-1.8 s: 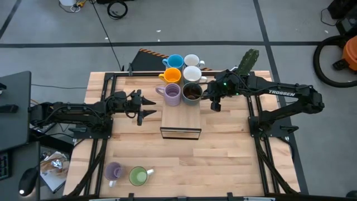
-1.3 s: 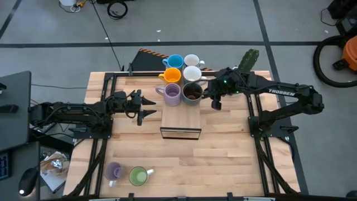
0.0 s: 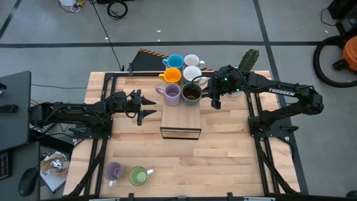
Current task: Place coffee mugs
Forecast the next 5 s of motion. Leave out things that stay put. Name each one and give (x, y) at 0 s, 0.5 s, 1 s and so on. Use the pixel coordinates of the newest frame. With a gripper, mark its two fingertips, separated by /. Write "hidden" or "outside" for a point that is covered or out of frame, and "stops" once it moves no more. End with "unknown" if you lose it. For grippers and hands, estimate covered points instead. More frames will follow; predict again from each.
robot's left gripper: (156, 104)/(157, 110) (156, 104)/(157, 110) (156, 104)/(157, 110) (155, 107)/(155, 114) (153, 114)/(152, 121) (138, 133)/(138, 139) (135, 146)/(137, 149) (141, 156)/(143, 158) (142, 158)/(145, 162) (136, 163)/(139, 169) (135, 163)/(139, 171)
robot's right gripper: (202, 96)/(203, 92) (202, 97)/(203, 90) (206, 96)/(207, 87) (217, 94)/(218, 84) (213, 101)/(214, 91) (208, 116)/(207, 104) (205, 117)/(204, 106) (202, 112)/(202, 100) stops

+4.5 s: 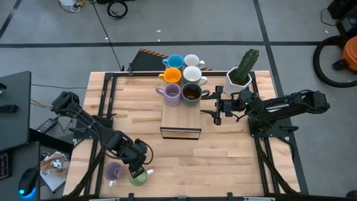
green mug with white handle: (139, 176) (139, 176) (140, 175) (142, 168) (146, 159) (148, 158) (147, 156) (146, 156) (151, 164) (162, 173) (167, 169)
robot's left gripper: (136, 163)/(139, 169) (135, 163)/(139, 171) (137, 167)/(139, 172) (142, 164)/(142, 164) (149, 154)/(149, 155) (155, 152)/(155, 153) (154, 150)/(154, 151) (147, 150)/(147, 150) (149, 159)/(149, 159) (162, 166)/(162, 167) (163, 161)/(164, 161)
robot's right gripper: (200, 110)/(200, 99) (200, 110)/(200, 99) (200, 110)/(200, 99) (200, 110)/(200, 99) (199, 114)/(199, 103) (197, 119)/(197, 109) (198, 123)/(198, 113) (198, 125)/(199, 115) (201, 127)/(201, 116) (207, 131)/(207, 121) (209, 133)/(208, 123)

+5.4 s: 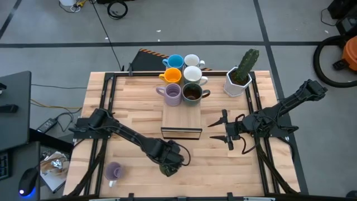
robot's left gripper: (167, 159)/(168, 159) (168, 159)/(169, 160) (170, 156)/(172, 162) (170, 151)/(171, 159) (170, 144)/(169, 152) (162, 140)/(161, 149) (156, 139)/(154, 147) (154, 138)/(152, 146) stops
robot's right gripper: (209, 137)/(208, 127) (210, 138)/(208, 128) (210, 138)/(208, 128) (210, 139)/(208, 129) (207, 144)/(205, 134) (200, 156)/(198, 146) (191, 166)/(189, 156) (183, 168)/(181, 159) stops

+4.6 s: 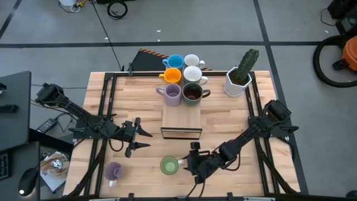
green mug with white handle: (170, 166) (169, 166) (170, 167) (169, 167) (169, 167) (168, 166) (168, 165) (169, 164) (173, 159) (180, 149) (188, 135)
robot's right gripper: (184, 168)/(183, 159) (183, 168)/(182, 160) (182, 174)/(180, 166) (178, 172)/(178, 163) (178, 169)/(178, 163) (178, 167)/(178, 164) (178, 168)/(178, 165) (180, 167)/(179, 164) (182, 163)/(181, 159) (189, 151)/(189, 147) (198, 137)/(198, 133)

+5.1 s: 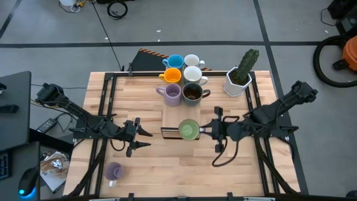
green mug with white handle: (190, 130) (195, 118) (195, 114) (194, 114) stops
robot's right gripper: (200, 133)/(200, 129) (204, 121)/(205, 118) (204, 117)/(204, 114) (203, 117)/(203, 114) (203, 117)/(203, 113) (203, 118)/(204, 109) (206, 118)/(207, 109) (202, 117)/(203, 109) (199, 117)/(200, 109) (201, 117)/(201, 109) (206, 105)/(206, 97)

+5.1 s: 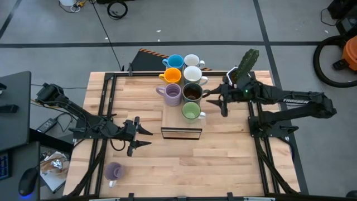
robot's left gripper: (153, 135)/(152, 143) (153, 134)/(152, 141) (153, 134)/(152, 141) (153, 134)/(152, 141) (153, 133)/(152, 140) (153, 133)/(152, 140) (153, 133)/(152, 140) (152, 133)/(152, 140) (147, 146)/(148, 152) (143, 154)/(146, 160) (121, 159)/(126, 166)
robot's right gripper: (206, 102)/(207, 94) (206, 95)/(207, 87) (202, 96)/(202, 89) (202, 94)/(202, 87) (204, 94)/(204, 87) (202, 95)/(202, 88) (203, 94)/(204, 86) (210, 91)/(210, 83) (212, 107)/(210, 98) (211, 120)/(209, 110) (210, 119)/(209, 110)

